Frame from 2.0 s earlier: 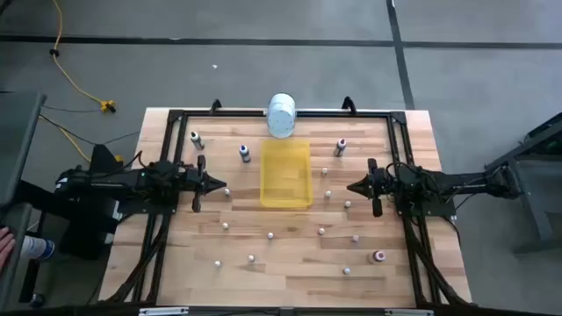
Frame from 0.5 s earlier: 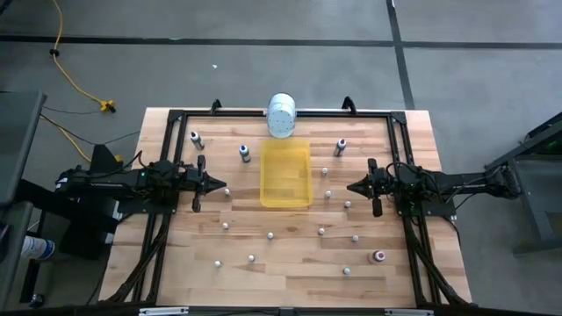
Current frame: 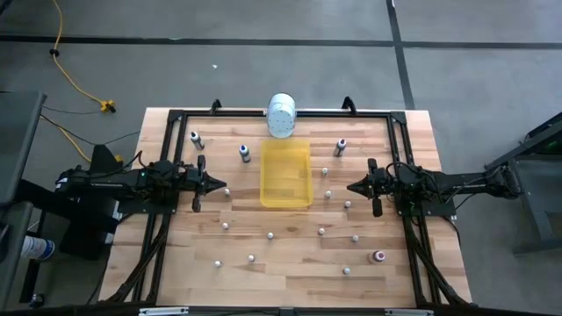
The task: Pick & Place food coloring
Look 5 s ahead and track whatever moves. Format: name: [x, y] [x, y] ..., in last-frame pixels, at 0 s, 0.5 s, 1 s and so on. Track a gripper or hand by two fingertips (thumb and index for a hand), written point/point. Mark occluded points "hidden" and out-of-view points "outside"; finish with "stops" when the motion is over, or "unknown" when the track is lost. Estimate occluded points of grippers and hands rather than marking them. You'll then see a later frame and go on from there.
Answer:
robot's left gripper: [226, 185]/[226, 185] [226, 185]/[226, 185] [226, 185]/[226, 185] [226, 184]/[226, 184] [226, 184]/[226, 184] [221, 173]/[221, 173] [211, 147]/[211, 147] [193, 114]/[201, 124] [193, 117]/[207, 126] [185, 131]/[201, 135] [186, 135]/[202, 137]

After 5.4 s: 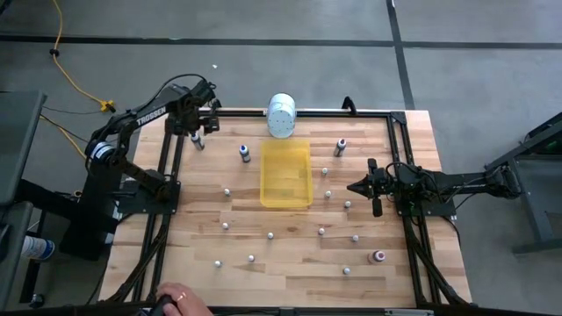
green food coloring bottle: [197, 140] [197, 140] [197, 140] [197, 141] [198, 142] [198, 143] [205, 134] [215, 119] [229, 111] [257, 130] [274, 140]
human hand: [165, 306]/[157, 293] [166, 306]/[158, 294] [165, 307]/[156, 295] [162, 309]/[154, 298] [162, 310]/[154, 298] [162, 310]/[154, 299] [165, 312]/[156, 303] [168, 314]/[159, 309] [171, 314]/[161, 314] outside outside
robot's left gripper: [189, 133]/[205, 133] [189, 141]/[204, 138] [192, 139]/[207, 135] [186, 134]/[201, 130] [189, 134]/[200, 132] [192, 135]/[198, 133] [195, 134]/[201, 133] [203, 115]/[209, 114] [226, 99]/[231, 100] [256, 115]/[260, 118] [279, 138]/[282, 143]

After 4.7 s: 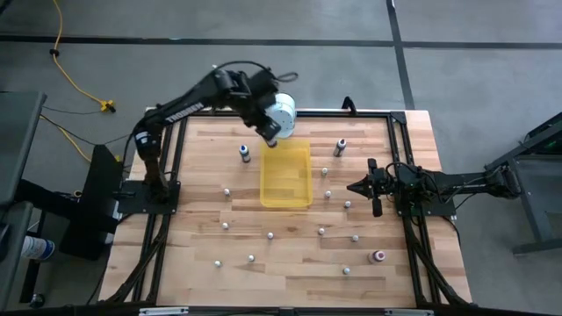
green food coloring bottle: [269, 138] [277, 141] [286, 144] [294, 147] stops
robot's left gripper: [265, 127]/[269, 130] [284, 140]/[287, 144] [294, 139]/[298, 144] [295, 139]/[297, 145] [300, 142]/[302, 147] [302, 141]/[303, 147] [301, 145]/[301, 150] [300, 145]/[300, 150] [298, 139]/[299, 151] [300, 129]/[301, 143] [277, 115]/[284, 127]

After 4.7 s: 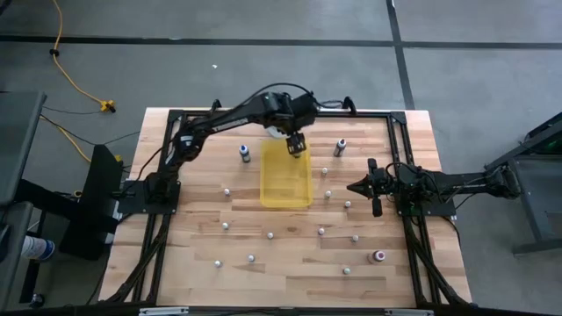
robot's left gripper: [294, 123]/[298, 136] [264, 114]/[273, 125] [257, 112]/[265, 122] [228, 112]/[237, 123] [217, 120]/[226, 130] [229, 132]/[235, 142] [241, 138]/[243, 150] [241, 140]/[244, 152] [244, 143]/[247, 154] [243, 146]/[245, 152] [239, 144]/[241, 149]

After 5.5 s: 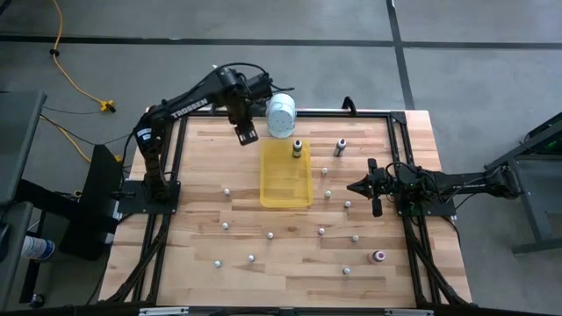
blue food coloring bottle: [243, 133] [256, 144] [268, 156] [271, 153] stops
robot's left gripper: [244, 126]/[246, 131] [253, 135]/[255, 140] [265, 147]/[267, 153] [269, 146]/[271, 151] [267, 143]/[269, 148] [269, 144]/[271, 150] [268, 143]/[271, 150] [279, 129]/[282, 137] [297, 138]/[298, 147] [290, 165]/[289, 175] [262, 180]/[261, 190]

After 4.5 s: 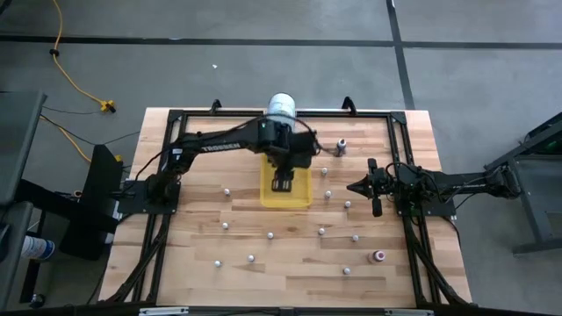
robot's left gripper: [290, 165]/[289, 175] [262, 180]/[261, 190] [237, 186]/[237, 194] [225, 183]/[227, 193] [228, 181]/[230, 195] [227, 183]/[230, 195] [227, 186]/[229, 193] [226, 189]/[227, 191] [235, 185]/[235, 187] [245, 179]/[245, 182] [264, 186]/[264, 188]

